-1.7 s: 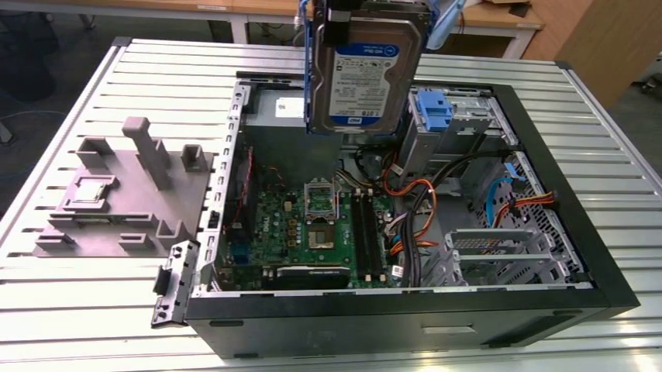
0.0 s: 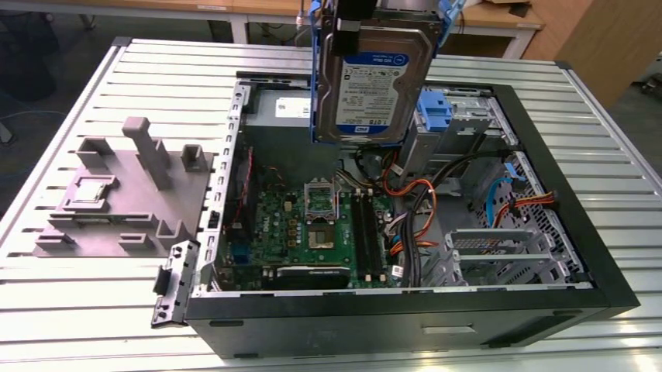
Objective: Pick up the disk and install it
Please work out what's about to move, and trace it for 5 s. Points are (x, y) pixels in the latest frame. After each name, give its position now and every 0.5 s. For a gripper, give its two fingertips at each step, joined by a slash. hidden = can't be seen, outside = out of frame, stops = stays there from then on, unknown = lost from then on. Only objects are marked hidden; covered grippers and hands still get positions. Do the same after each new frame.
hard disk in blue caddy: (374, 76) (374, 77) (375, 78) (376, 83) (382, 88) (392, 92) (400, 95) (402, 98) stops
gripper: (340, 38)/(341, 54) (340, 38)/(342, 55) (340, 39)/(342, 55) (341, 44)/(343, 60) (343, 51)/(345, 69) (357, 55)/(359, 73) (365, 57)/(369, 75) (367, 60)/(370, 78) stops

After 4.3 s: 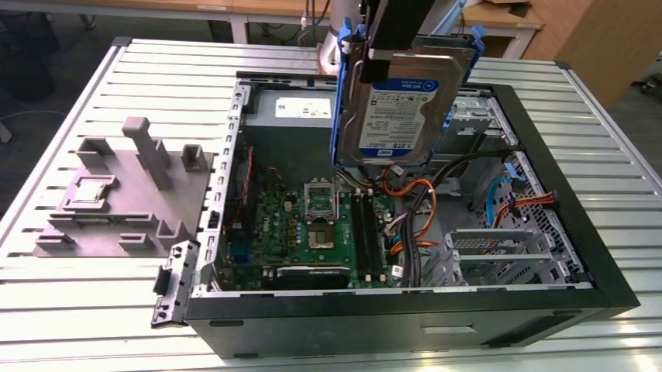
hard disk in blue caddy: (403, 99) (403, 100) (410, 102) (420, 103) (424, 108) (431, 115) (442, 123) (456, 126) (463, 133) (473, 138) (484, 143)
gripper: (367, 62)/(370, 80) (367, 63)/(371, 81) (369, 64)/(373, 83) (385, 66)/(389, 84) (388, 70)/(392, 89) (390, 80)/(395, 100) (404, 86)/(410, 106) (421, 89)/(427, 109) (426, 96)/(433, 117) (431, 103)/(439, 125) (445, 107)/(454, 129)

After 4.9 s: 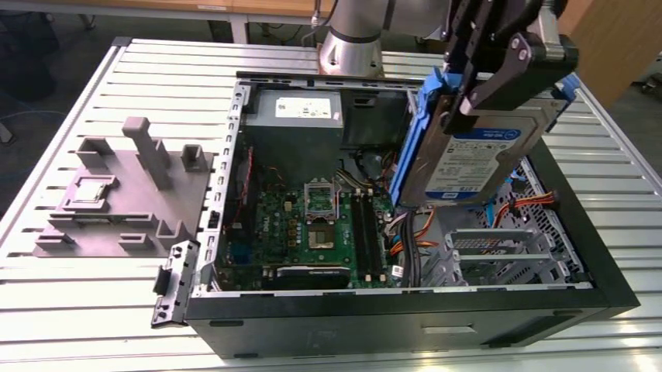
hard disk in blue caddy: (482, 143) (490, 146) (498, 150) (506, 154) (514, 157) (521, 163) (530, 168) (540, 173) (548, 176) (552, 179) (552, 183)
gripper: (442, 107)/(450, 128) (455, 108)/(464, 130) (461, 113)/(470, 136) (469, 120)/(478, 142) (482, 123)/(493, 146) (490, 128)/(502, 151) (494, 135)/(506, 159) (507, 138)/(518, 162) (519, 141)/(532, 165) (525, 144)/(538, 168) (525, 148)/(538, 171)

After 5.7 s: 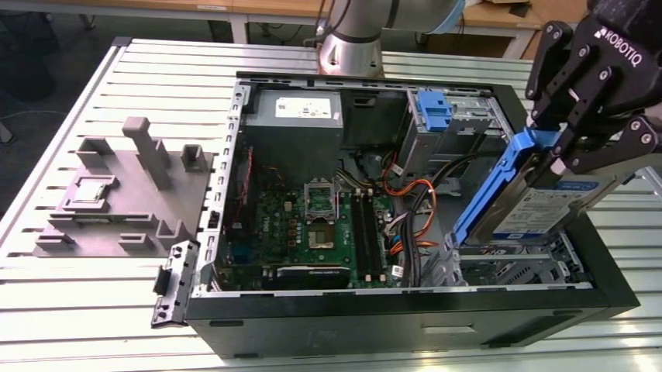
hard disk in blue caddy: (553, 188) (551, 193) (548, 198) (544, 203) (543, 204) (543, 204) (517, 228) (482, 260) stops
gripper: (525, 156)/(537, 179) (522, 161)/(535, 184) (520, 166)/(532, 190) (517, 171)/(529, 195) (517, 173)/(528, 196) (517, 173)/(528, 196) (517, 172)/(528, 197) (515, 169)/(530, 199) (515, 172)/(528, 200) (514, 186)/(519, 199) (513, 198)/(513, 198)

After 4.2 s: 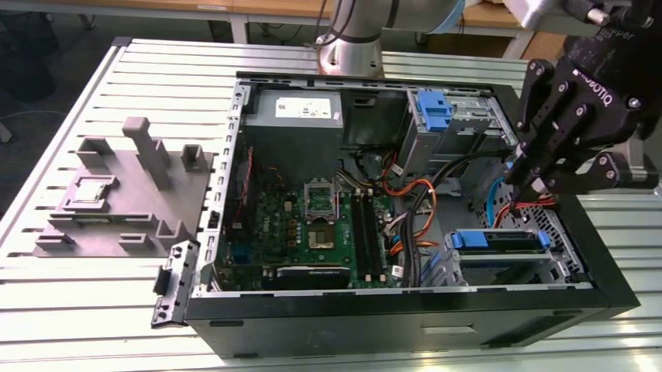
gripper: (514, 177)/(525, 200) (513, 191)/(516, 198) (512, 199)/(512, 200) (509, 203)/(509, 204) (506, 208)/(506, 208) (502, 213)/(502, 213) (499, 216)/(499, 216) stops

